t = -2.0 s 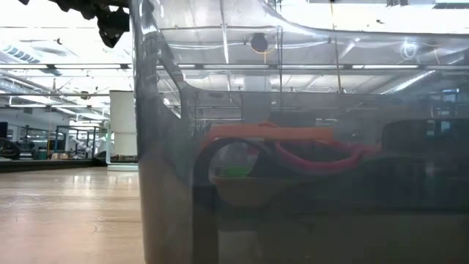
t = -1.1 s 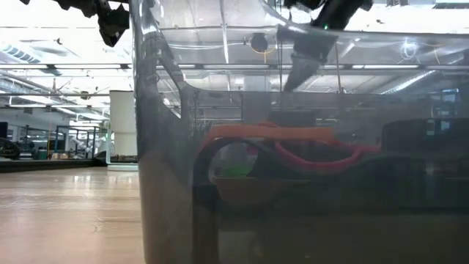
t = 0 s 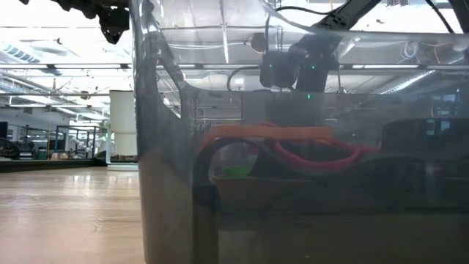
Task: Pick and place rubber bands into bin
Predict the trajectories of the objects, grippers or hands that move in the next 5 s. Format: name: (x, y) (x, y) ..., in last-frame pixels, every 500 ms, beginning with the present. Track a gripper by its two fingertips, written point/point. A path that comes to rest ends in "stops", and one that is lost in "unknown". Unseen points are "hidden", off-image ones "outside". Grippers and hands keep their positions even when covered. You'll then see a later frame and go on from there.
teal rubber band: hidden hidden hidden hidden (283, 53) (290, 1) (302, 2) (320, 25) (342, 59) (341, 98) (337, 119)
robot's left gripper: (151, 24)/(144, 6) (150, 26)/(143, 9) (150, 26)/(143, 9) (150, 26)/(143, 9) outside outside outside (104, 19)/outside (117, 43)/(104, 25) (118, 46)/(106, 28) (118, 53)/(107, 35)
robot's right gripper: (295, 167)/(295, 165) (301, 178)/(301, 176) (304, 182)/(304, 181) (282, 140)/(282, 140) outside outside outside outside outside (378, 81)/(378, 81) (369, 155)/(367, 156)

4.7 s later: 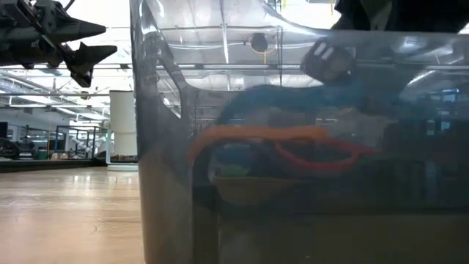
teal rubber band: (337, 114) (337, 123) (340, 128) stops
robot's left gripper: (118, 48)/(106, 30) (118, 54)/(107, 36) stops
robot's right gripper: (367, 131)/(367, 131) (366, 148)/(356, 151) (327, 54)/(303, 75) outside (306, 36)/(306, 43) (337, 49)/(337, 56) (352, 54)/(351, 61) (355, 60)/(354, 67) (352, 68)/(351, 75) (352, 80)/(351, 87) (352, 80)/(351, 87)

